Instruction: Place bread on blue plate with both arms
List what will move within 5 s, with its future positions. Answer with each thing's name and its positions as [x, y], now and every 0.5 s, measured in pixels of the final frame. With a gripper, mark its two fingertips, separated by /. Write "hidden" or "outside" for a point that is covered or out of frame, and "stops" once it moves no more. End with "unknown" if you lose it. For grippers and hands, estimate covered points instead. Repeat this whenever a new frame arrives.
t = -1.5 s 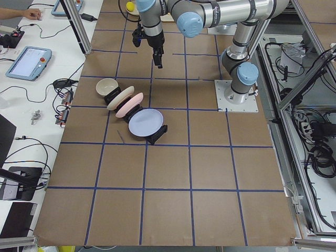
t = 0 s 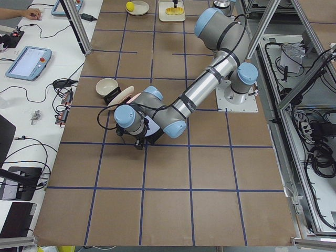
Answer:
blue plate: [146, 122] [146, 122] [146, 122] [148, 119] [154, 112] [165, 94] [166, 74] [162, 53] [159, 52] [156, 51] [156, 52]
left gripper: [140, 149]/[140, 145] [137, 147]/[138, 144] [136, 145]/[137, 142] [136, 139]/[137, 136] [141, 127]/[142, 126] [154, 108]/[154, 106] [157, 85]/[157, 83] [156, 62]/[156, 60] [154, 60]/[154, 59] [151, 58]/[151, 57] [151, 59]/[151, 57]

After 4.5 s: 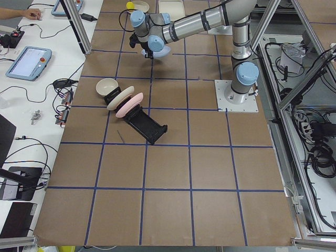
yellow bread: hidden hidden [155, 11] [154, 23] [153, 36] [154, 45] [156, 50] [156, 53] stops
left gripper: [151, 58]/[151, 57] [151, 59]/[151, 57] [151, 59]/[151, 57] [152, 60]/[152, 58] [153, 62]/[152, 59] [155, 59]/[155, 56] [158, 56]/[157, 53] [159, 54]/[159, 51] [160, 52]/[160, 50] stops
right gripper: outside outside [155, 13]/[155, 10] [154, 25]/[154, 22] [153, 38]/[153, 35] [154, 48]/[154, 45] [156, 53]/[156, 50] [157, 57]/[156, 53] [157, 58]/[156, 53] [157, 49]/[156, 44] [156, 39]/[155, 35]

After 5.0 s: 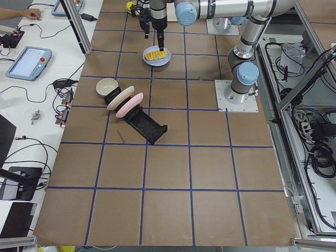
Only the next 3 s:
right gripper: [156, 40]/[155, 36] [157, 26]/[156, 23] outside outside outside outside outside

